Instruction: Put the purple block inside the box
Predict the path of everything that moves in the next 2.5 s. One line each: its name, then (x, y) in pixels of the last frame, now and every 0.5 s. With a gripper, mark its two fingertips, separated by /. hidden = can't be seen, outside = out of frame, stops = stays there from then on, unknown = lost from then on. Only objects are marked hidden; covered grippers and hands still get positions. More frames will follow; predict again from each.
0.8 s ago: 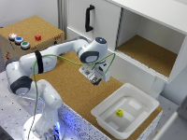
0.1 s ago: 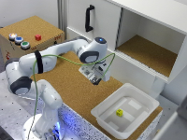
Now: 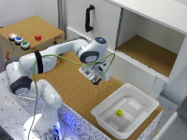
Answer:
purple block: (97, 83) (102, 89) (109, 95) (118, 99) (124, 104) (127, 106)
gripper: (98, 79)/(95, 76) (104, 84)/(102, 81) (116, 93)/(113, 90) (124, 97)/(121, 94) (129, 100)/(126, 97) (133, 103)/(130, 100)

